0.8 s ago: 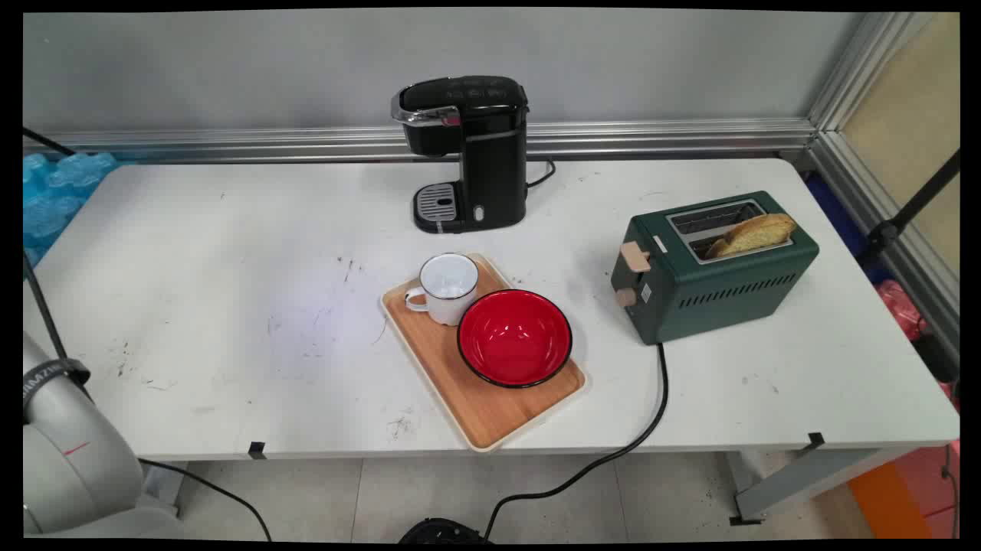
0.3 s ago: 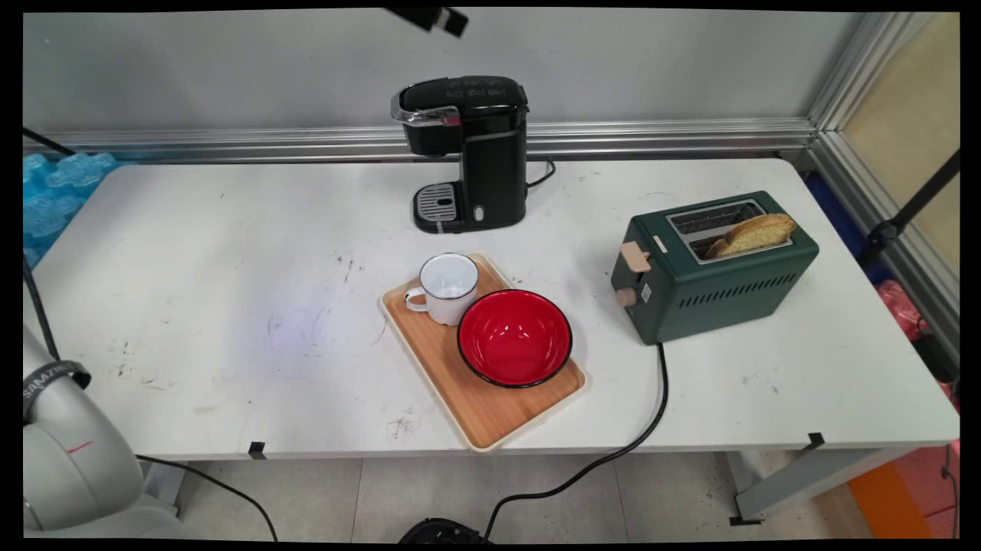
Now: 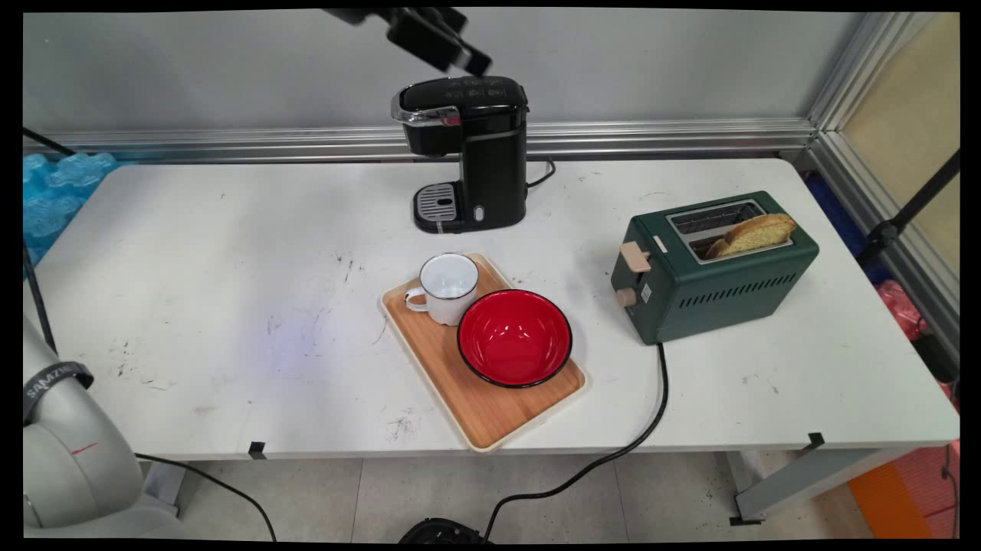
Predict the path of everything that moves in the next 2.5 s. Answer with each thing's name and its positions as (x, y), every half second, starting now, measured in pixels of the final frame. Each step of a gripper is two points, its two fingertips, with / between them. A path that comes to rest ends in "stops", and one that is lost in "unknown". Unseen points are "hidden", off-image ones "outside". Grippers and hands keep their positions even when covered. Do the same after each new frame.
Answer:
black robot gripper: (480, 72)/(486, 63) (558, 147)/(564, 138) (618, 211)/(624, 203) (643, 244)/(639, 235) (643, 259)/(637, 249) (637, 270)/(631, 261)

